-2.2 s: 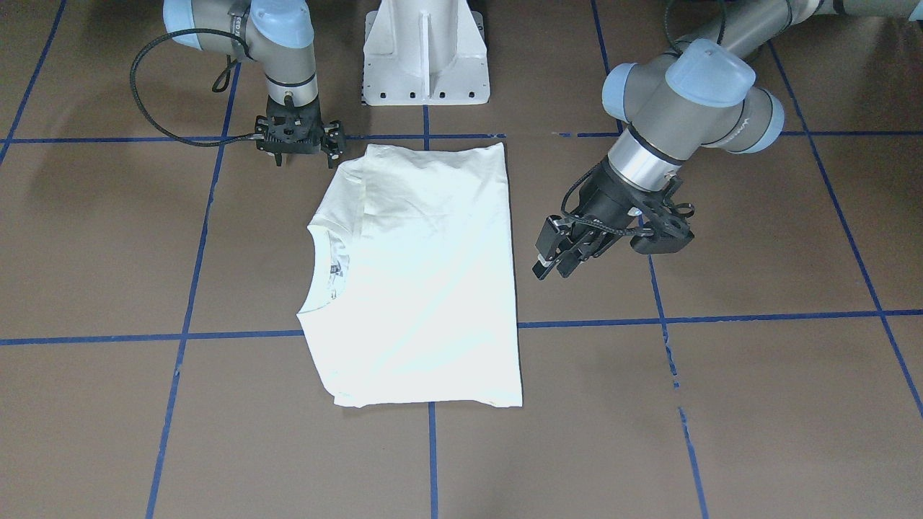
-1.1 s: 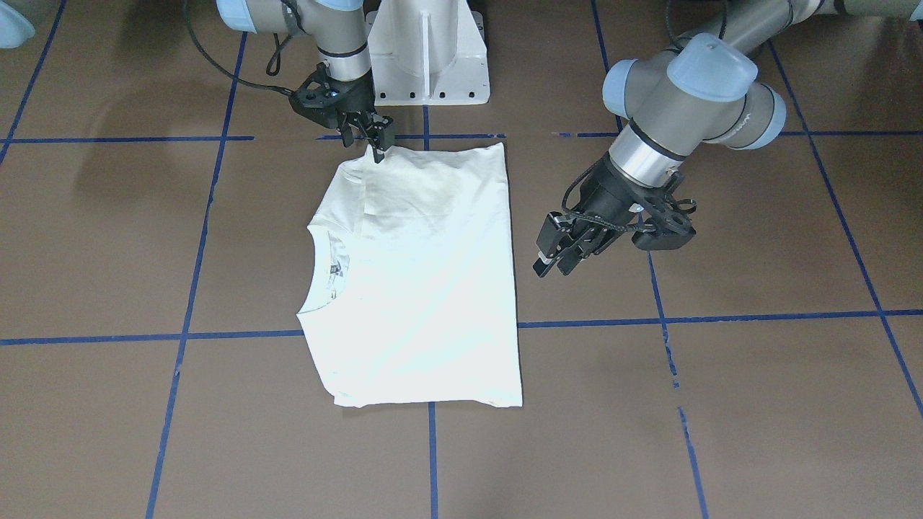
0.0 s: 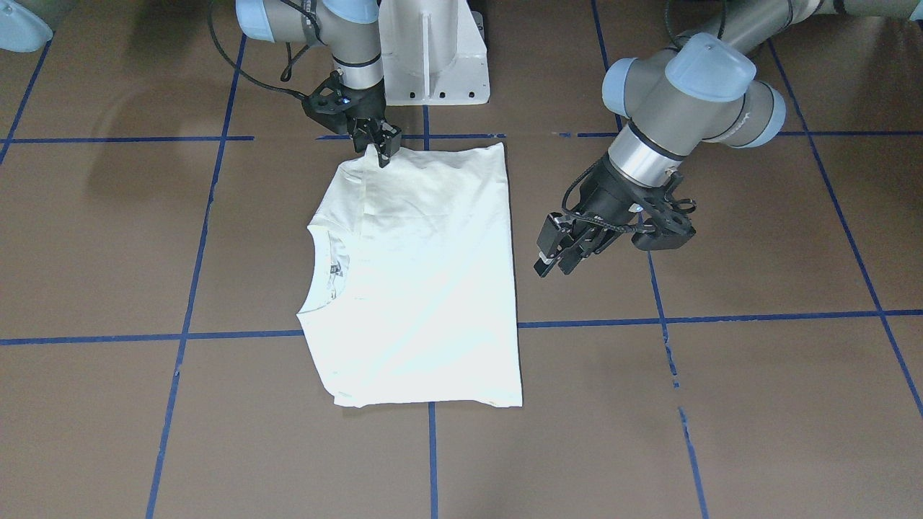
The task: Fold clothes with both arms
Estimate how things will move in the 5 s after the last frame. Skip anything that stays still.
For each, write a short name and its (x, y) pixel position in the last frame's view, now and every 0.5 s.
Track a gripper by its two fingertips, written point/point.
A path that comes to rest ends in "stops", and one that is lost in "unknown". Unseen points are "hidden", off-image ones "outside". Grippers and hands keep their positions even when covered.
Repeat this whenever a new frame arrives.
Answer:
robot's left gripper: (561, 274)/(538, 275) (561, 274)/(538, 276) (562, 274)/(539, 276) (563, 274)/(540, 277) (560, 270)/(537, 273) (551, 229)/(530, 232) (523, 197)/(503, 201) stops
robot's right gripper: (385, 168)/(362, 154) (381, 167)/(362, 156) (378, 167)/(364, 158) (372, 162)/(371, 162) (366, 157)/(366, 156) (361, 150)/(360, 150) (361, 150)/(358, 148) (363, 157)/(343, 145) (363, 161)/(342, 148) (361, 160)/(346, 150) (356, 154)/(355, 154)

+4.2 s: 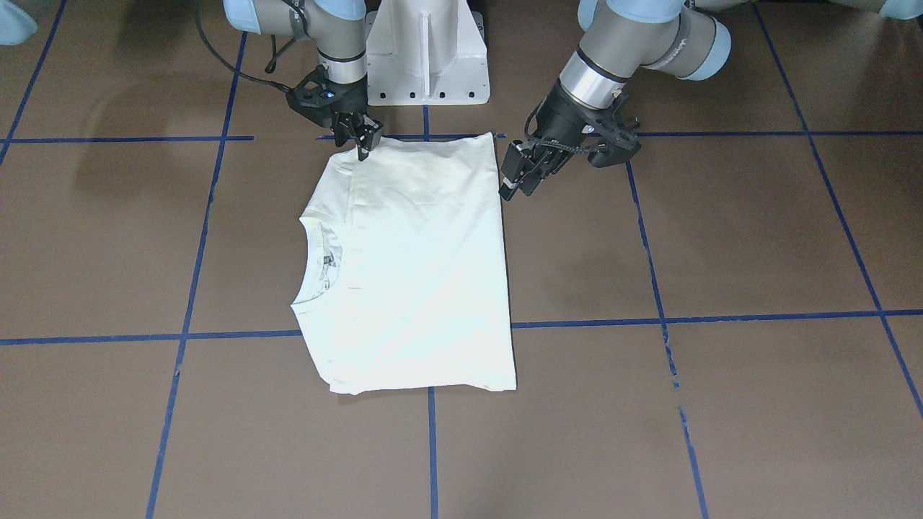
white T-shirt: (412, 265) (411, 263) (410, 261) (408, 259) (408, 259) (408, 259) (410, 252) (414, 226) (418, 218) (422, 236) (425, 253)
robot's left gripper: (522, 195)/(503, 200) (521, 193)/(501, 198) (517, 188)/(497, 193) (500, 164)/(479, 170) (496, 139)/(475, 146) (492, 134)/(474, 140) (480, 124)/(480, 124) (476, 63)/(475, 63) (481, 138)/(480, 138) (500, 193)/(499, 193) (502, 240)/(501, 240)
robot's right gripper: (363, 161)/(342, 148) (357, 157)/(351, 154) (357, 151)/(356, 151) (356, 148)/(355, 148) (356, 148)/(355, 148) (356, 149)/(355, 148) (360, 141)/(358, 140) (354, 107)/(353, 106) (341, 158)/(339, 157) (362, 213)/(361, 212) (363, 255)/(362, 254)

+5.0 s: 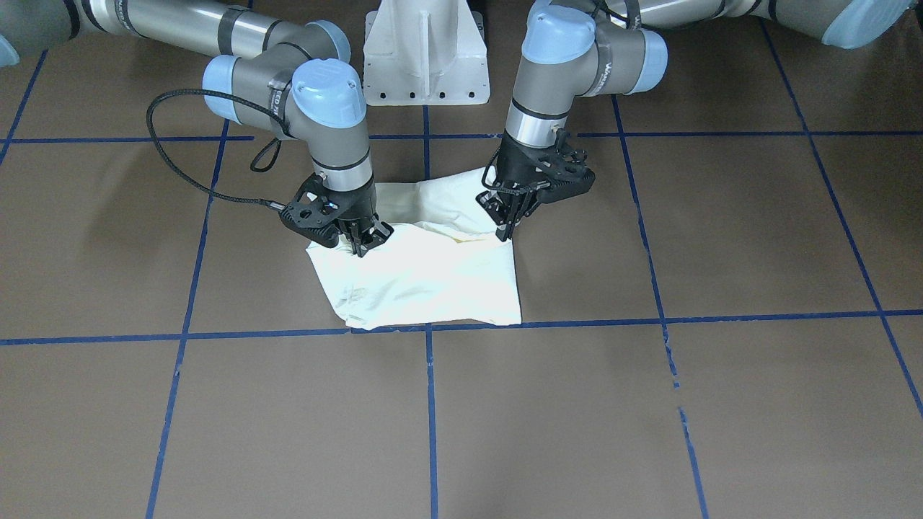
robot's left gripper: (502, 241)/(501, 241) (509, 265)/(508, 265) (515, 282)/(514, 282) (518, 292)/(511, 293) (528, 263)/(524, 264) (514, 260)/(513, 260) (494, 238)/(494, 238) (496, 214)/(496, 214) (490, 183)/(489, 183) (476, 178)/(476, 178) (464, 206)/(464, 206)
robot's right gripper: (363, 256)/(362, 255) (363, 272)/(362, 271) (358, 283)/(357, 282) (360, 292)/(359, 292) stops

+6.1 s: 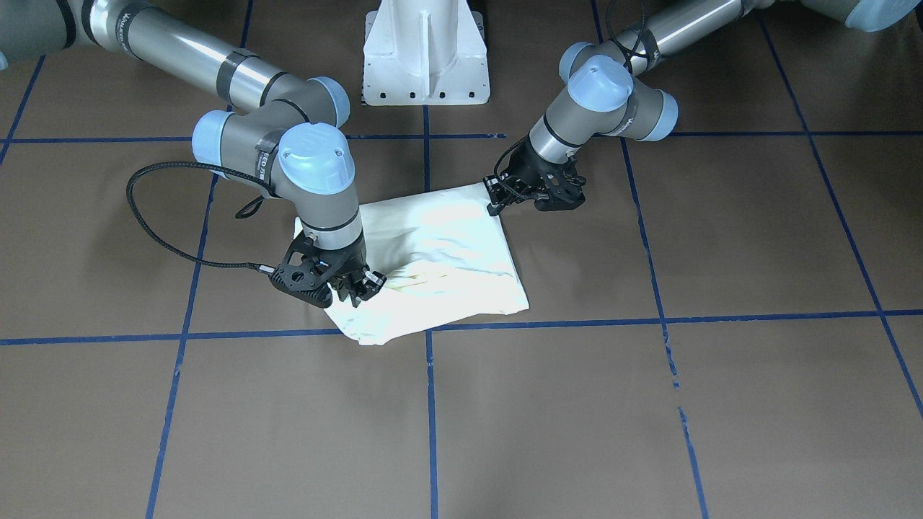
robot's left gripper: (490, 215)/(490, 215) (489, 214)/(489, 214) (487, 212)/(486, 212) (486, 211)/(486, 211) (485, 210)/(485, 210) (488, 211)/(488, 211) (594, 224)/(594, 224) (782, 226)/(781, 226) outside outside outside
robot's right gripper: (357, 306)/(346, 301) (369, 301)/(320, 285) (384, 258)/(358, 252) (371, 272)/(371, 272) (372, 322)/(372, 322) (313, 366)/(313, 366) (140, 356)/(140, 356) outside outside outside outside

